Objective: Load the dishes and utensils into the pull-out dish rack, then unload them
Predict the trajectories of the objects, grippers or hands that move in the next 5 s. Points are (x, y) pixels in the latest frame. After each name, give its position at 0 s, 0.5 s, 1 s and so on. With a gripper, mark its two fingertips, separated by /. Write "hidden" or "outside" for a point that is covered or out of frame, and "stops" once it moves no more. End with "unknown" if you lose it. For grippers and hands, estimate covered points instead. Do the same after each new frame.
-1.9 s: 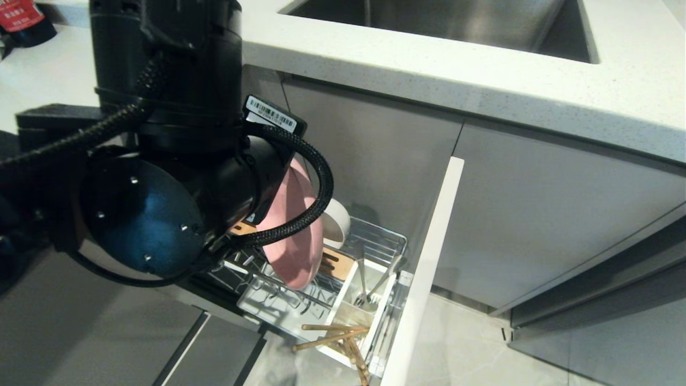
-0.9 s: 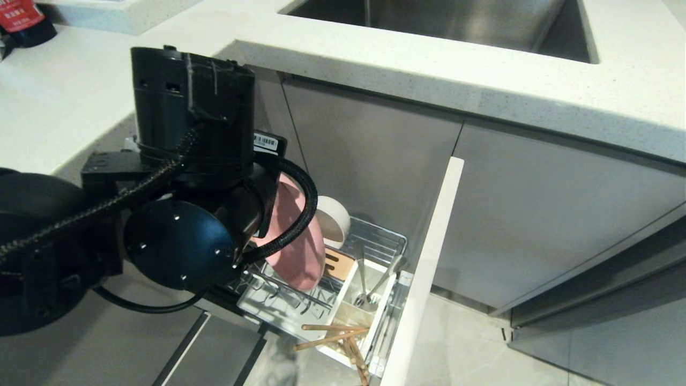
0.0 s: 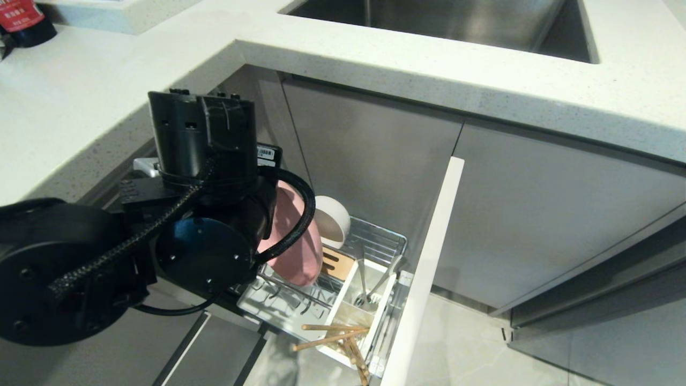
pink plate: (282, 231) (283, 237) (281, 242) (279, 248) (278, 253) (277, 255) stops
robot's left gripper: (269, 174)/(270, 173) (269, 182)/(270, 181) (266, 193)/(267, 192) (265, 206)/(265, 205) (268, 216)/(268, 215) (268, 221)/(268, 220) (269, 222)/(269, 221) (264, 241)/(274, 210) (248, 255)/(269, 204) (211, 238)/(230, 201) (151, 122)/(152, 120)

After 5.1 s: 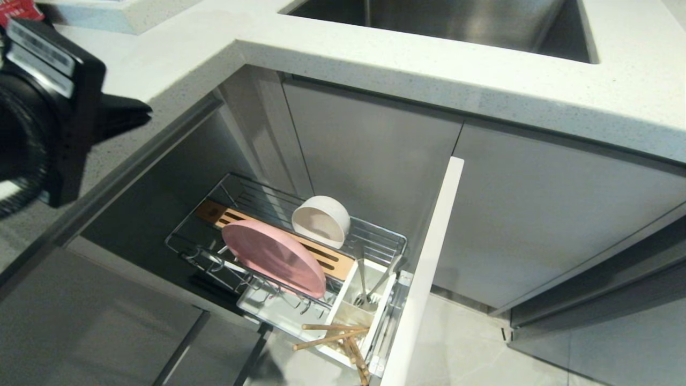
robot's left gripper: (136, 99)/(136, 98) outside outside outside outside outside outside outside outside stops

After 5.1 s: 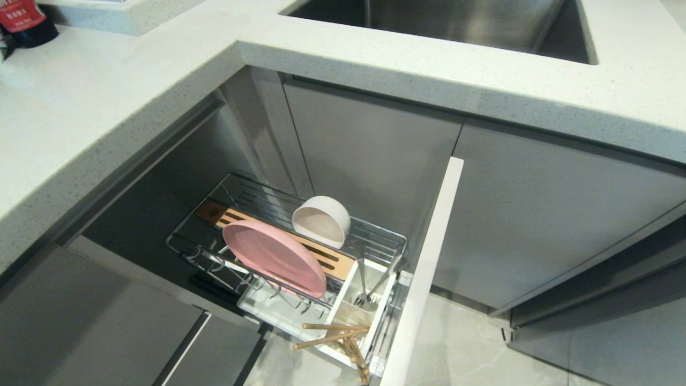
robot's left gripper: outside outside outside outside outside (50, 16)/(50, 14) (216, 134)/(218, 133) (249, 216)/(287, 202) (247, 258)/(310, 238) (246, 260)/(311, 235) (265, 259)/(324, 229)

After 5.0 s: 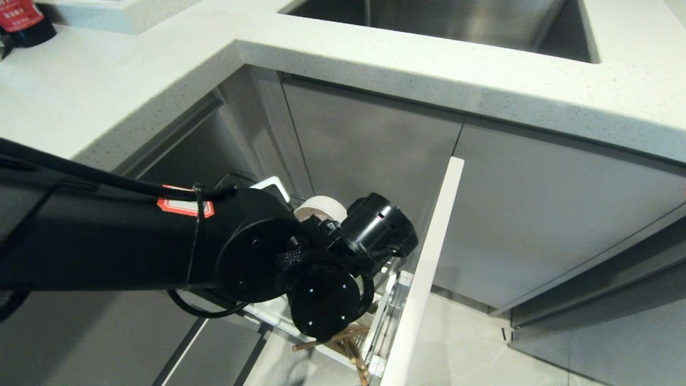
pink plate: hidden hidden hidden hidden hidden (211, 184) (159, 146) (86, 103) (19, 66) hidden hidden
robot's left gripper: (265, 259)/(324, 229) (262, 260)/(320, 229) (277, 249)/(304, 235) (275, 230)/(285, 225) (246, 191)/(256, 186) (233, 167)/(244, 161) (133, 102)/(139, 91) (27, 49)/(26, 33) outside outside outside

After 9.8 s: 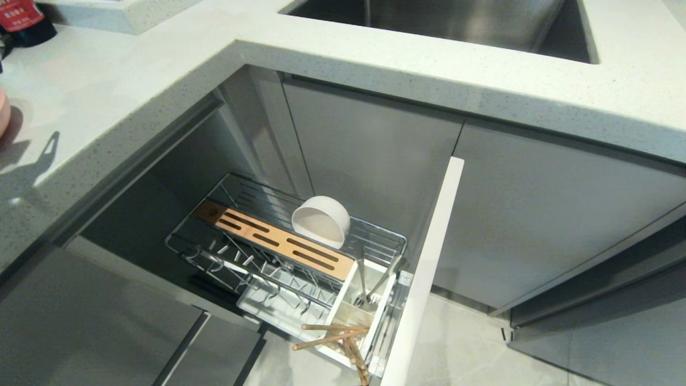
robot's left gripper: outside outside (87, 58)/(88, 57) (186, 120)/(187, 120) (261, 162)/(262, 161) (283, 202)/(315, 188) (304, 224)/(350, 207) (317, 227)/(364, 209) (321, 217)/(367, 199) (329, 213)/(360, 201) (344, 206)/(347, 205)

